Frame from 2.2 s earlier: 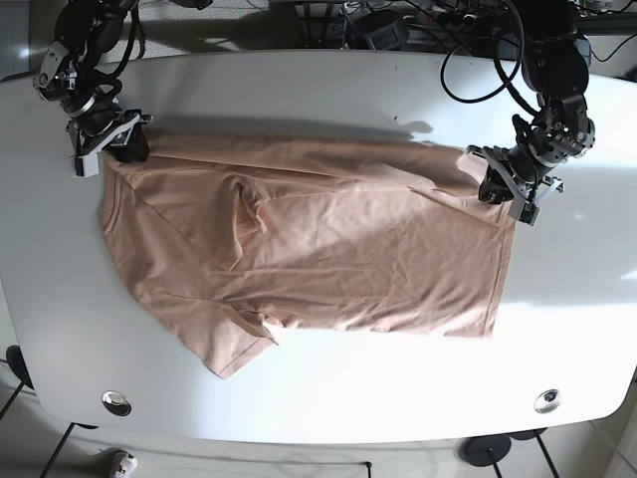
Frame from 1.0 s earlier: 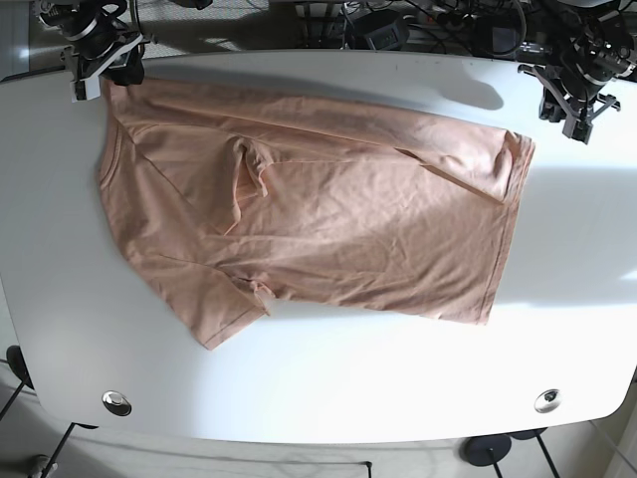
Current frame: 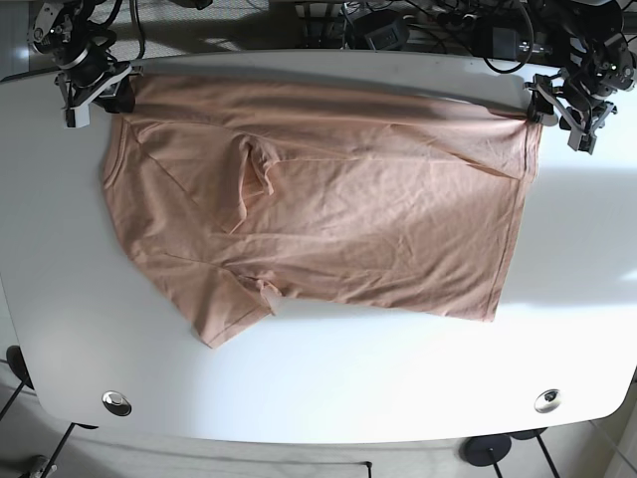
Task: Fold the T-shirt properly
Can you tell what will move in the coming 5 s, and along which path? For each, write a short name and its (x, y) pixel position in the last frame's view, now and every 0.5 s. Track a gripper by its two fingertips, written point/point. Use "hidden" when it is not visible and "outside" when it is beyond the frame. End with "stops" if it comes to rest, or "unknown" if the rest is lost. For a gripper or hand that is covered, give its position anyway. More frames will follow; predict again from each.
peach T-shirt: (314, 196) (317, 193) (329, 185) (335, 177) (335, 175) (335, 175) (335, 175) (335, 175) (329, 161) (322, 143) (321, 124)
robot's left gripper: (562, 121)/(535, 115) (557, 152)/(528, 146) (542, 122)/(539, 122) (568, 108)/(542, 104) (573, 237)/(546, 231) (561, 254)/(534, 250) (574, 259)/(537, 268) (538, 265)/(505, 268) (521, 271)/(520, 271) (529, 243)/(528, 242) (540, 183)/(538, 182)
robot's right gripper: (128, 111)/(118, 111) (128, 112)/(118, 112) (126, 112)/(117, 112) (123, 133)/(113, 134) (153, 252)/(120, 255) (184, 272)/(155, 270) (184, 263)/(182, 263) (184, 263)/(182, 263) (168, 261)/(166, 261) (133, 240)/(130, 241) (124, 153)/(121, 153)

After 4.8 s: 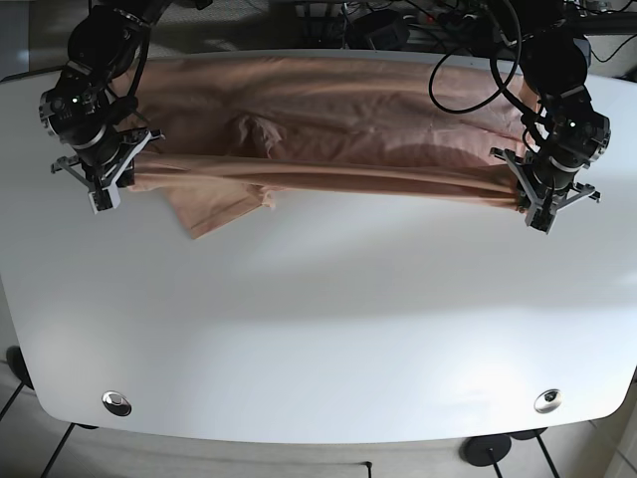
peach T-shirt: (318, 131) (324, 113) (324, 113) (350, 110) (358, 116) (348, 115) (346, 114) (349, 131) (349, 165) (347, 174) (348, 174)
robot's left gripper: (529, 211)/(527, 211) (543, 156)/(541, 156) (556, 175)/(527, 164) (527, 145)/(509, 137) (521, 151)/(504, 145) (519, 151)/(502, 146) (531, 178)/(513, 170) (536, 132)/(518, 127) (532, 173)/(514, 169) (586, 162)/(570, 161) (563, 156)/(532, 163)
robot's right gripper: (124, 185)/(122, 185) (109, 128)/(107, 128) (168, 177)/(125, 186) (258, 178)/(222, 191) (242, 179)/(240, 180) (184, 123)/(182, 123) (189, 127)/(153, 138) (220, 120)/(215, 122) (183, 221)/(179, 222) (178, 217)/(174, 218) (178, 216)/(175, 217)

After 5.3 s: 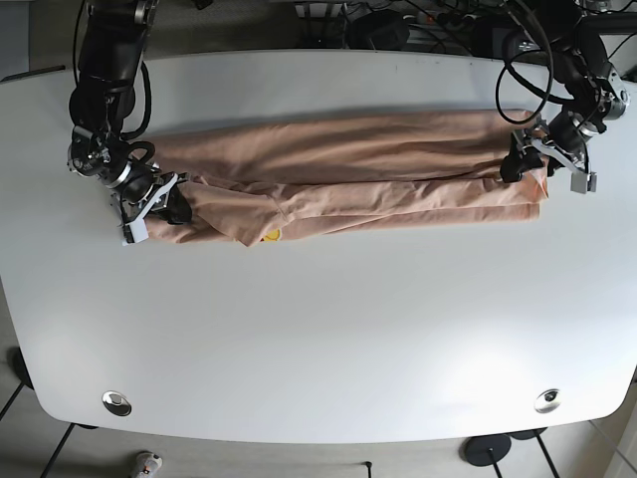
peach T-shirt: (348, 174) (311, 177) (281, 179) (277, 179) stops
robot's left gripper: (537, 171)/(509, 175) (478, 198)/(472, 195) (349, 203)/(343, 201) (313, 212)/(294, 201) (341, 252)/(310, 238) (413, 188)/(408, 185) (410, 172)/(405, 169) (415, 177)/(410, 174) (415, 177)/(410, 175) (415, 178)/(410, 176) (398, 207)/(393, 204)
robot's right gripper: (185, 217)/(181, 218) (186, 217)/(182, 218) (186, 217)/(182, 218) (190, 217)/(186, 218) (190, 218)/(187, 219) (273, 224)/(270, 228) (360, 174)/(357, 179) (258, 182)/(255, 186) (330, 193)/(326, 196) (232, 231)/(227, 233) (133, 214)/(109, 206)

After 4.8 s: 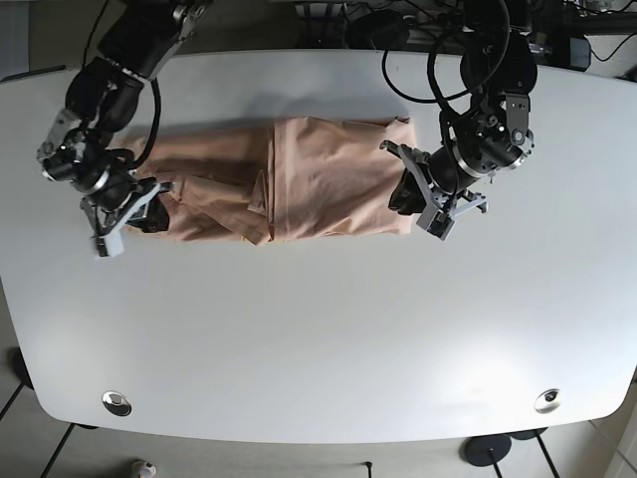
peach T-shirt: (274, 180) (274, 181) (274, 182) (274, 182) (298, 186) (308, 188) (314, 191) (320, 194) (329, 189) (335, 184) (332, 182)
robot's left gripper: (404, 216)/(399, 213) (380, 176)/(376, 173) (394, 176)/(389, 174) (382, 177)/(377, 174) (353, 178)/(349, 175) (351, 177)/(347, 175) (399, 184)/(394, 182) (387, 195)/(383, 194) (390, 197)/(386, 196) (549, 198)/(544, 197) (404, 199)/(399, 196)
robot's right gripper: (163, 228)/(157, 229) (130, 191)/(110, 180) (196, 195)/(173, 191) (173, 207)/(170, 207) (232, 216)/(229, 218) (334, 195)/(331, 198) (338, 206)/(335, 209) (341, 203)/(338, 205) (386, 178)/(344, 217) (364, 207)/(315, 236) (304, 256)/(295, 259)

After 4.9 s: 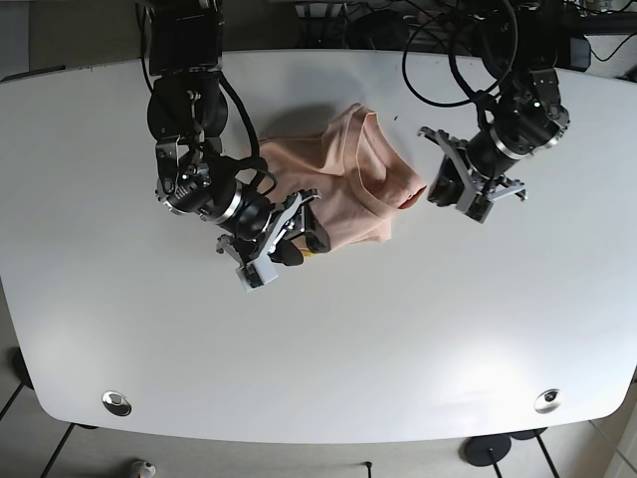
peach T-shirt: (333, 182) (324, 181) (322, 190) (321, 194) (321, 194) (321, 196) (321, 196) (321, 196) (321, 196) (322, 196) (342, 196)
robot's left gripper: (445, 208)/(440, 205) (385, 190)/(381, 187) (374, 184)/(367, 178) (385, 171)/(366, 160) (385, 151)/(356, 132) (368, 139)/(364, 136) (412, 170)/(411, 169) (386, 154)/(370, 135) (393, 167)/(373, 155) (382, 176)/(380, 175) (434, 193)/(433, 191)
robot's right gripper: (320, 250)/(292, 261) (287, 254)/(280, 255) (274, 247)/(267, 250) (271, 224)/(264, 227) stops

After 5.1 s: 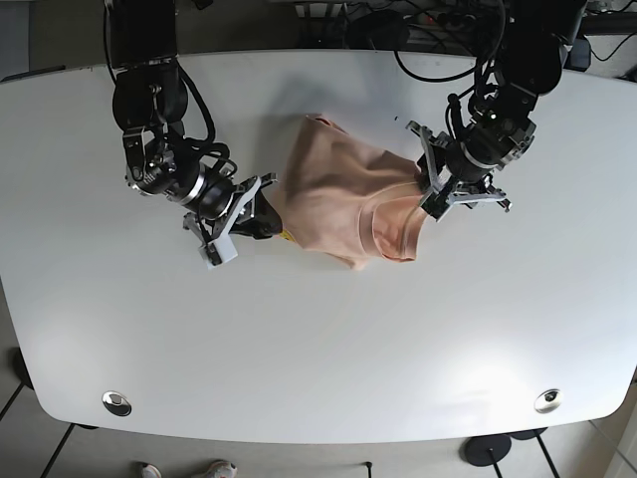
peach T-shirt: (347, 196) (346, 196) (356, 214) (361, 225) (360, 227) (359, 228) (381, 227) (420, 224) (576, 187) (625, 169) (625, 169)
robot's left gripper: (443, 205)/(428, 193) (425, 195)/(401, 180) (427, 211)/(423, 209) (440, 291)/(433, 286) (388, 198)/(382, 193) (426, 189)/(419, 185) (416, 276)/(374, 273) (450, 240)/(406, 234) (627, 194)/(594, 184) (635, 241)/(601, 227) (492, 231)/(456, 216)
robot's right gripper: (275, 234)/(268, 237) (269, 247)/(262, 250) (274, 228)/(267, 230) (276, 198)/(269, 202) (327, 222)/(321, 226) (301, 218)/(294, 222) (224, 249)/(216, 252) (218, 248)/(211, 251) (226, 244)/(219, 247) (209, 241)/(201, 244) (168, 199)/(160, 200)

